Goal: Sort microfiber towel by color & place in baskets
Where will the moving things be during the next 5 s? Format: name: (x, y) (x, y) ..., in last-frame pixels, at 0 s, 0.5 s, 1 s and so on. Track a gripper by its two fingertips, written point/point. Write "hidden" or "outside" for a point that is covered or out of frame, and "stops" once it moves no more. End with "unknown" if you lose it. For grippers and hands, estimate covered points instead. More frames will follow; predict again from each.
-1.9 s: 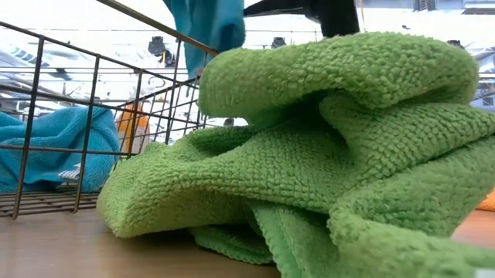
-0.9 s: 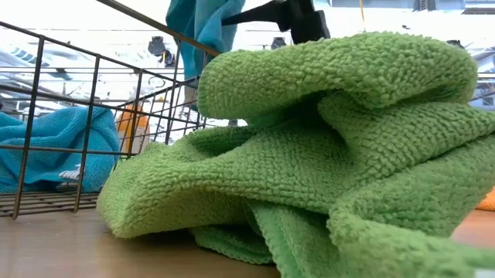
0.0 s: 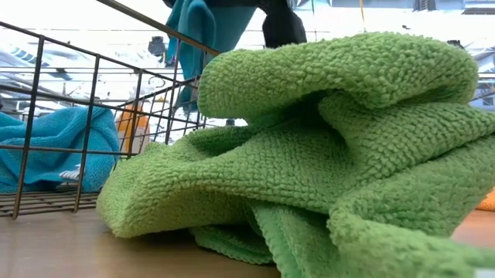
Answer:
blue microfiber towel: (205, 32) (185, 21) (165, 11) (149, 7) hidden hidden (242, 18) (223, 17) (196, 17) (179, 19) (203, 23)

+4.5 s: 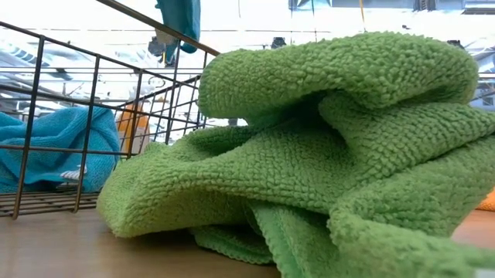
blue microfiber towel: (179, 19) (203, 23) (202, 25) (205, 29) (187, 29) (192, 32) (176, 31) (156, 14) (155, 5) (176, 11) (177, 12)
robot's right gripper: outside outside (227, 13)/outside (232, 45)/outside (231, 44)/outside (213, 28)/outside outside outside outside outside outside

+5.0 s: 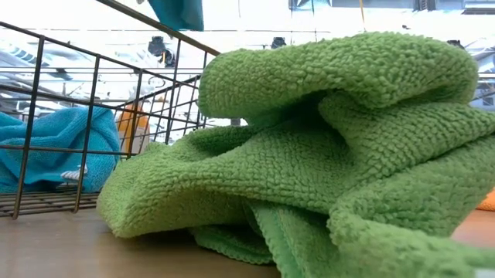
blue microfiber towel: (177, 12) (197, 14) (201, 14) (182, 9) (163, 5) (138, 2) hidden (139, 10) (141, 11) (137, 11) (129, 11)
robot's left gripper: outside outside (164, 4)/outside outside outside outside outside outside outside outside outside

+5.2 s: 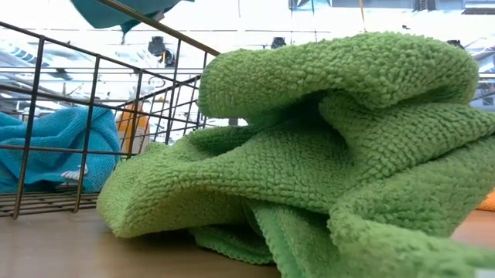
blue microfiber towel: (125, 11) (81, 32) (77, 76) (74, 111) (71, 146) (70, 160) stops
robot's left gripper: outside (80, 26)/(78, 23) (79, 75)/(77, 73) (74, 79)/(55, 53) (77, 59)/(38, 11) (152, 53)/(143, 36) (171, 79)/(171, 74) (170, 102)/(175, 103) (170, 88)/(178, 94) (161, 90)/(169, 98) (154, 90)/(161, 101)
robot's right gripper: outside outside outside outside outside outside outside/(231, 10) (221, 1)/(231, 12) (221, 13)/(232, 21) (225, 24)/(235, 31) (223, 36)/(234, 41)

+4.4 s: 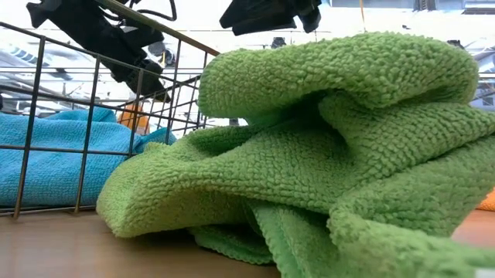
wire basket: (93, 120) (93, 120) (93, 120) (93, 120) (93, 120) (95, 120) (101, 122) stops
robot's left gripper: (162, 91)/(170, 99) (155, 88)/(163, 98) (156, 94)/(163, 104) (151, 101)/(157, 113) (159, 121)/(167, 128) (125, 143)/(132, 148) (125, 142)/(132, 144) (119, 151)/(128, 157) (124, 173)/(133, 181) (150, 144)/(150, 144) (166, 53)/(166, 52)
robot's right gripper: (224, 22)/(234, 29) (224, 35)/(234, 40) (214, 21)/(225, 28) (213, 20)/(224, 27) (213, 38)/(224, 43) (209, 78)/(219, 77) (208, 79)/(217, 77) (205, 73)/(214, 72) (204, 67)/(213, 67) (204, 68)/(213, 67) (194, 32)/(207, 36)

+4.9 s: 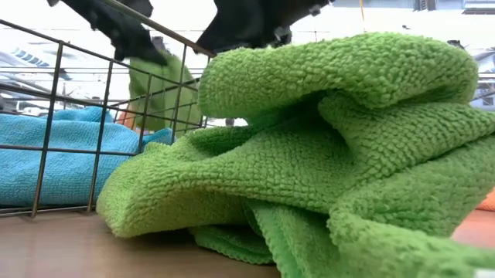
green microfiber towel: (164, 97) (170, 76) (176, 55) (183, 35) (184, 28) (185, 21) (189, 19) (206, 15) (203, 20) (210, 20) (215, 22)
robot's left gripper: (165, 69)/(166, 68) (171, 17)/(171, 16) outside outside outside (193, 3)/outside outside outside (195, 2)/outside (213, 13)/(212, 9) (213, 7)/(212, 6)
robot's right gripper: (196, 46)/(208, 48) outside/(206, 7) (205, 30)/(235, 27) outside/(194, 2) outside outside outside outside outside outside outside

